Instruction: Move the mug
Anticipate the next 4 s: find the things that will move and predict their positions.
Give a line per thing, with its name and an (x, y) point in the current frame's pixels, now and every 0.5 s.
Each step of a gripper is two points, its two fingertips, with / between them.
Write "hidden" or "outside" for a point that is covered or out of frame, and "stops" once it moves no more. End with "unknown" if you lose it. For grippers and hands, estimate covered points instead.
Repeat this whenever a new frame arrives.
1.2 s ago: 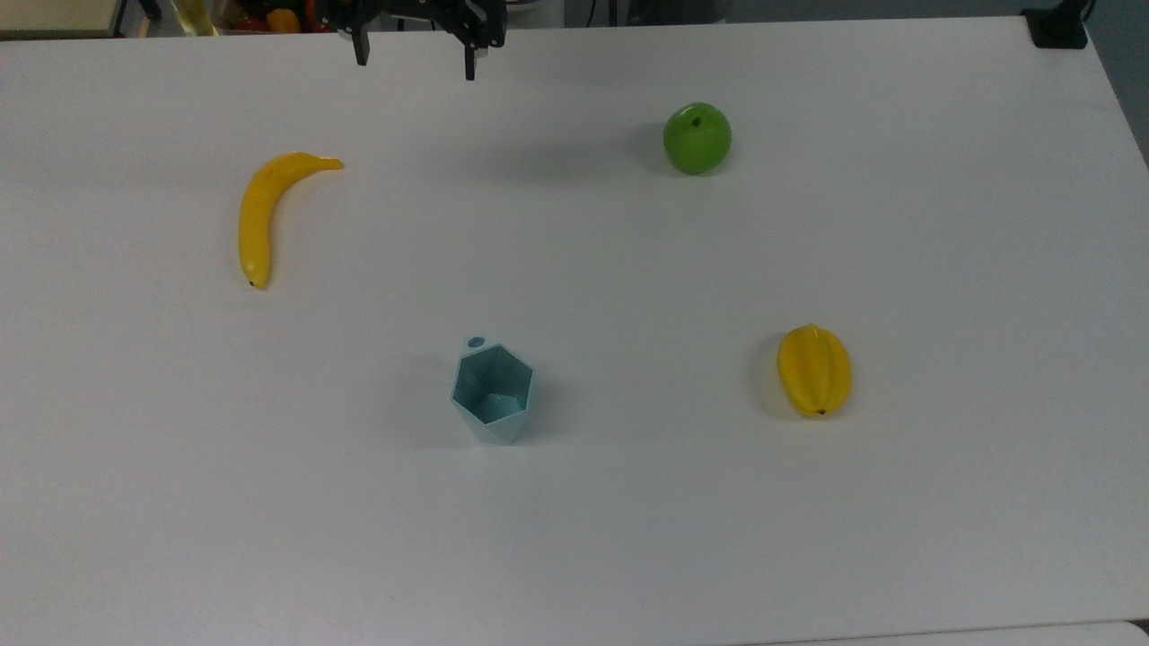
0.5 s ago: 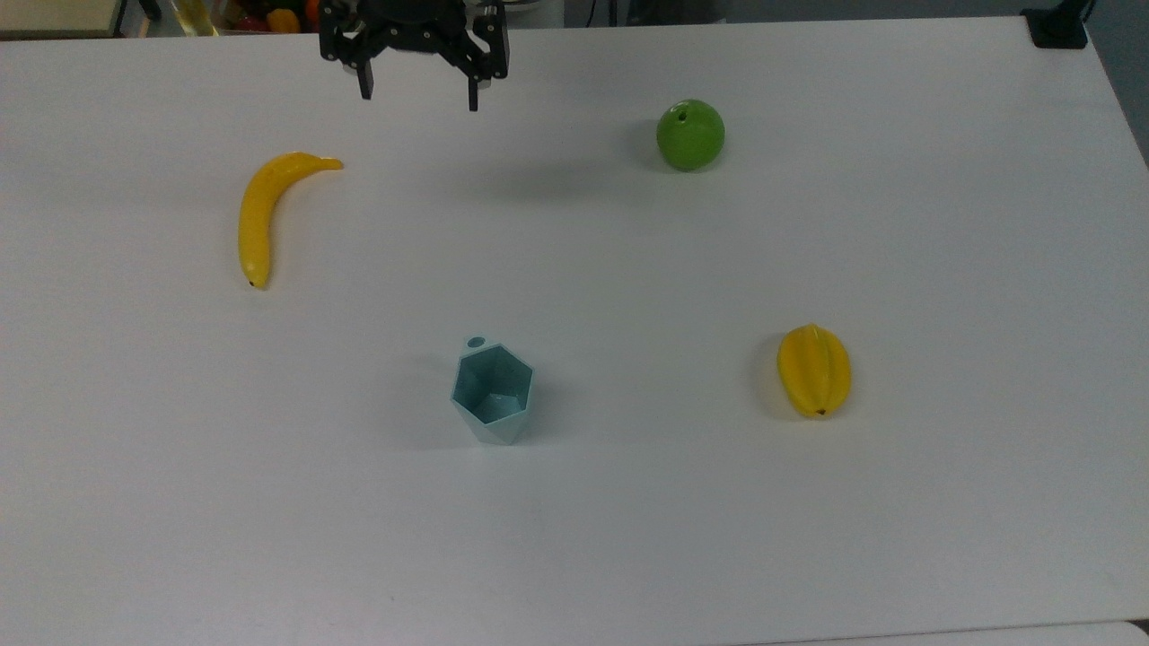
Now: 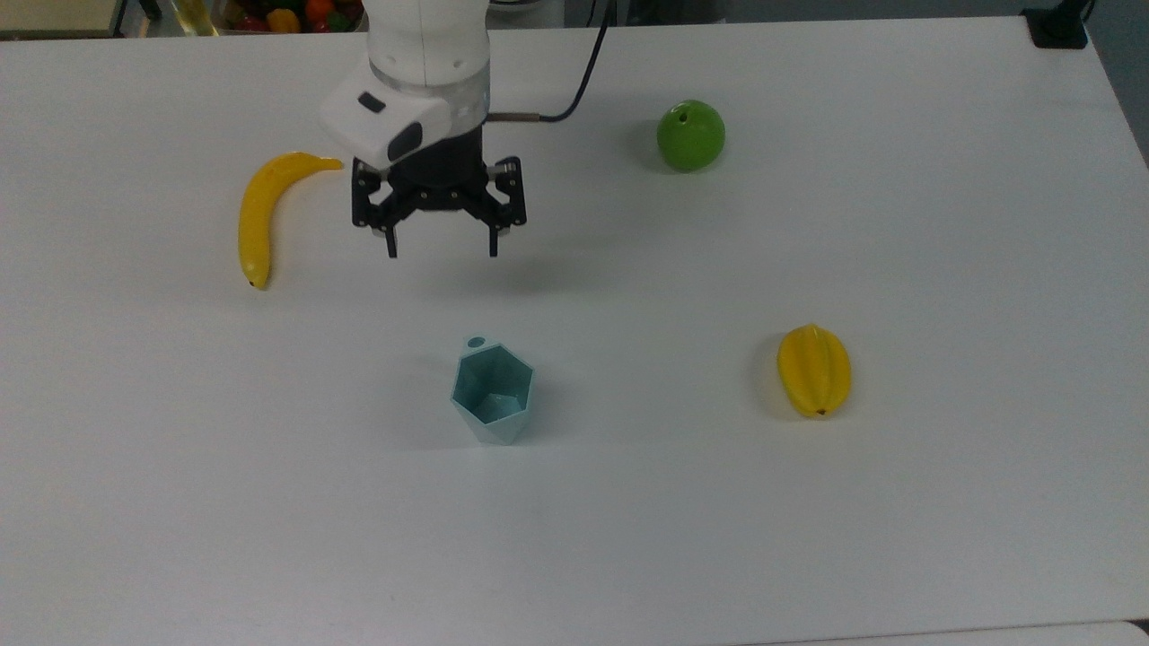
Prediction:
teal hexagonal mug: (492, 391) (492, 391) (492, 392) (488, 398) (478, 292) (488, 228) stops
gripper: (397, 250)/(488, 249) (430, 337)/(513, 332) (453, 367)/(496, 364) (463, 371)/(485, 370) (456, 272)/(479, 273) (472, 190)/(491, 191) (474, 196)/(507, 198) (445, 157)/(524, 163) (401, 45)/(496, 61)

